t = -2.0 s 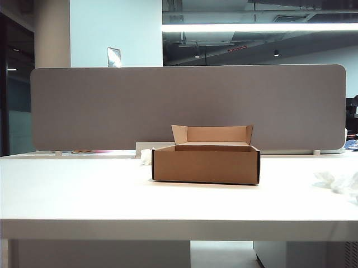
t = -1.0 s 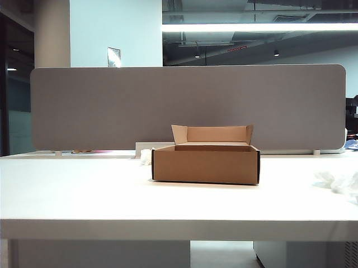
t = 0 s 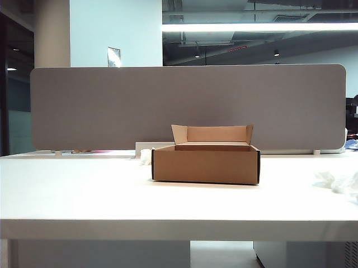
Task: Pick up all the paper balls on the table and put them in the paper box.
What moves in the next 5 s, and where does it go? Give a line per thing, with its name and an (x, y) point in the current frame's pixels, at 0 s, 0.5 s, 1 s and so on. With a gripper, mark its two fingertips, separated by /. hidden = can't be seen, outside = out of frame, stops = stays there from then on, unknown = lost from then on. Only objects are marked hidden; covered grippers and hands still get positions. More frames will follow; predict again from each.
small white paper ball: (148, 157) (148, 157) (148, 157) (148, 157) (148, 157) (148, 157) (148, 157) (148, 157) (148, 157) (149, 157) (154, 122)
robot's left gripper: outside outside outside outside (34, 63)/(36, 63) (89, 92)/(91, 92) (133, 121)/(134, 121) (132, 148)/(157, 145) (141, 153)/(167, 155) (148, 156)/(155, 157) (150, 126)/(151, 126)
robot's right gripper: outside outside outside outside outside (351, 125)/(352, 125) (336, 121)/(338, 121) (339, 125)/(341, 125) (339, 124)/(340, 124) (340, 126)/(341, 126) (342, 128)/(343, 128)

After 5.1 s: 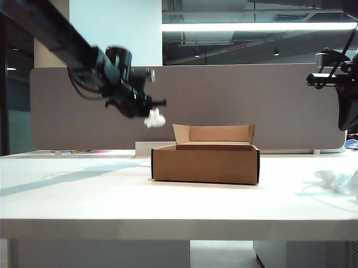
small white paper ball: (155, 118) (184, 111) (214, 158) hidden hidden hidden hidden hidden hidden hidden hidden
large white paper ball: (355, 186) (355, 186) (355, 186) (355, 186) (356, 187) (348, 178) (326, 151) (268, 128) (230, 136) (230, 150) hidden
robot's left gripper: (150, 117)/(151, 117) (179, 107)/(180, 106) (200, 127)/(214, 124) (200, 136)/(214, 133) (198, 132)/(211, 128) (197, 129)/(211, 125) (187, 109)/(200, 104) (158, 87)/(171, 83) (131, 57)/(144, 54) (111, 53)/(122, 54) (89, 31)/(100, 34)
robot's right gripper: (342, 128)/(343, 128) (345, 131)/(346, 131) outside (352, 159)/outside (357, 184)/outside outside (336, 156)/(338, 156) (265, 112)/(266, 113) (236, 132)/(237, 132) (235, 149)/(237, 150) (227, 142)/(246, 148)

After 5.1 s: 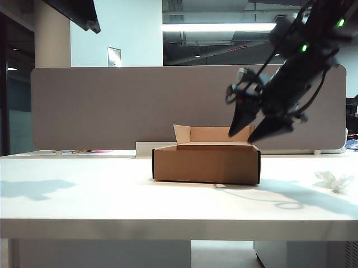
elongated white paper ball: (334, 181) (334, 181) (336, 181) (345, 181) (345, 181) (345, 182) (342, 178) (318, 151) (257, 134) (230, 136) (226, 134)
robot's left gripper: (87, 28)/(98, 31) (87, 57)/(97, 61) (88, 74)/(98, 78) (89, 72)/(99, 76) (89, 71)/(99, 75) stops
robot's right gripper: (231, 135)/(250, 141) (272, 129)/(295, 130) (291, 170)/(326, 170) (304, 171)/(339, 167) (316, 171)/(351, 164) (322, 170)/(346, 166) (331, 181)/(337, 181) (303, 154)/(305, 154) (242, 124)/(243, 125) (211, 134)/(225, 136) (201, 102)/(230, 111)

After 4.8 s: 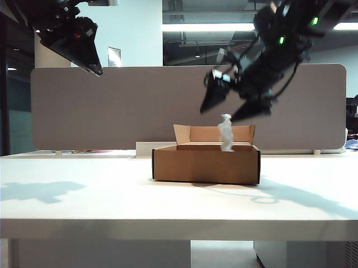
robot's left gripper: (90, 69)/(101, 73) (88, 59)/(99, 63) (79, 40)/(89, 41) (87, 59)/(89, 59) (65, 97)/(67, 96) (49, 98)/(51, 98) (38, 73)/(39, 73) (11, 67)/(13, 67) outside outside outside
robot's right gripper: (201, 114)/(231, 121) (212, 112)/(234, 119) (252, 100)/(253, 101) (291, 103)/(292, 103) (323, 133)/(325, 133) (328, 140)/(329, 141) stops

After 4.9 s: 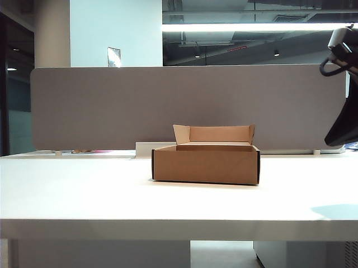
robot's right gripper: (328, 140)/(329, 141) (328, 140)/(330, 141) (328, 140)/(329, 141) (328, 140)/(329, 141) (325, 137)/(327, 138) (329, 115)/(330, 115) (357, 47)/outside outside outside outside outside

